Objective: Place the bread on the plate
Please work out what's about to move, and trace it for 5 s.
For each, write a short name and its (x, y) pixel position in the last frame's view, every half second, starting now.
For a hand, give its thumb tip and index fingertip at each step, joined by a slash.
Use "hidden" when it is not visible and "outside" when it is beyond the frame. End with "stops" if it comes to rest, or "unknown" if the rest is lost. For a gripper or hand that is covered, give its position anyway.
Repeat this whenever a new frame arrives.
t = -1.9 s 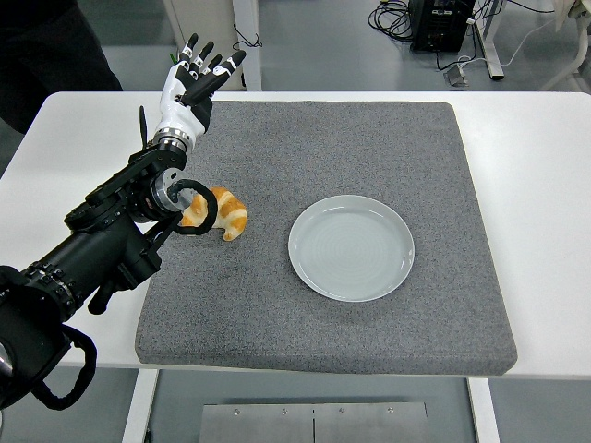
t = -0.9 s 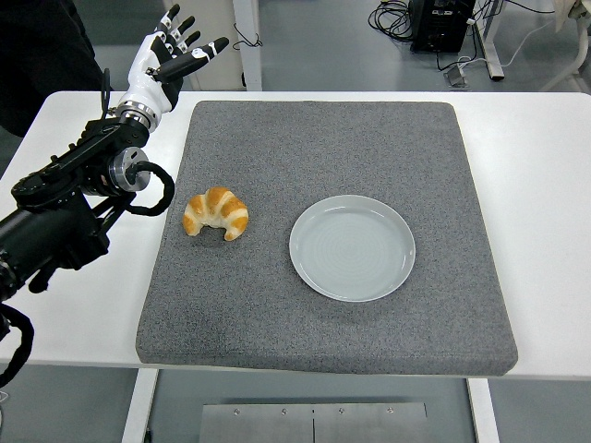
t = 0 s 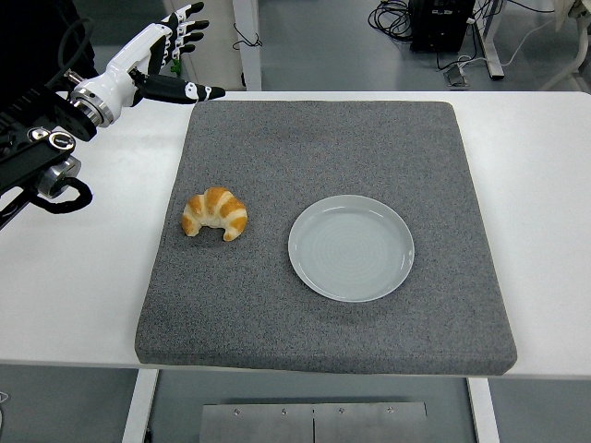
croissant: (215, 212) (215, 212) (215, 212) (215, 212) (215, 212) (215, 212) (215, 212) (215, 212) (215, 212) (218, 210) (221, 190)
black and white robot hand: (224, 92)/(203, 5) (202, 121)/(195, 29) (209, 159)/(218, 69) (209, 187)/(229, 101) (206, 209)/(234, 127) (206, 225)/(238, 145) (213, 234)/(246, 157) (221, 235)/(255, 161) (223, 232)/(260, 162) (228, 228)/(259, 181) (234, 207)/(256, 178)

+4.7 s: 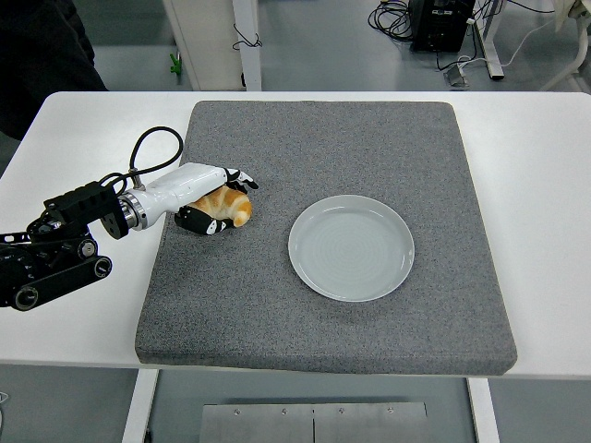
croissant: (219, 205) (222, 179) (226, 139) (232, 81) (273, 59) (333, 83) (370, 138) (373, 189) (360, 220) (353, 236) (351, 241)
black and white robot hand: (232, 222)/(257, 187) (236, 196)/(256, 171) (240, 156)/(260, 131) (248, 101)/(270, 73) (288, 80)/(315, 48) (345, 103)/(377, 72) (378, 156)/(413, 130) (379, 205)/(415, 183) (366, 233)/(399, 213) (360, 250)/(390, 231) (358, 256)/(389, 237)

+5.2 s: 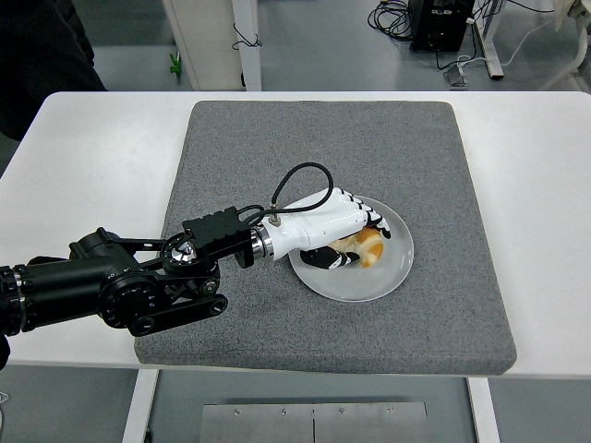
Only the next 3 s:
black and white robot hand: (358, 257)/(389, 237) (366, 262)/(396, 241) (369, 266)/(417, 216) (364, 273)/(420, 198) (364, 204)/(395, 106) (345, 167)/(348, 69) (276, 108)/(243, 42)

